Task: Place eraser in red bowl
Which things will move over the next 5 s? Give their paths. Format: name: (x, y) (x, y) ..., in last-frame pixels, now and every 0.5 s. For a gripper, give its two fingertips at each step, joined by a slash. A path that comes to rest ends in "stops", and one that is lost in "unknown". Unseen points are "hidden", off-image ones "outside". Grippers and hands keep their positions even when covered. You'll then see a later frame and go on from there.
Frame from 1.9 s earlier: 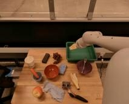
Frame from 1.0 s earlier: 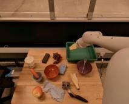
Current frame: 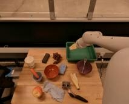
robot's right gripper: (72, 48)/(82, 44) (69, 47)/(79, 42) (59, 44)/(68, 38) (51, 44)/(60, 38) (50, 46)/(59, 40) (41, 51)/(50, 44) (40, 57)/(48, 50) (40, 57)/(49, 51) (42, 58)/(51, 53) (44, 58)/(52, 53) (43, 59)/(51, 53)

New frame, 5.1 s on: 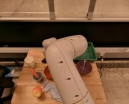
black eraser: (46, 58) hidden hidden hidden (46, 53) (49, 51) (48, 53) (48, 57) (48, 60) (49, 62) (51, 65)
robot's right gripper: (43, 59)/(51, 54) (43, 60)/(51, 54) (43, 61)/(50, 56) (46, 58)/(48, 57) (48, 55)/(49, 55) (50, 52)/(51, 52) (51, 55)/(52, 54) (50, 58)/(50, 57) (51, 62)/(51, 61) (51, 62)/(51, 61) (53, 66)/(54, 65)

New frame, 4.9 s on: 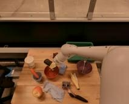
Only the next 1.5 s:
black eraser: (50, 64) (51, 68) (50, 70) (51, 70)
robot's right gripper: (53, 65)/(53, 65) (51, 71)/(55, 66) (50, 74)/(57, 66) (50, 73)/(58, 64)

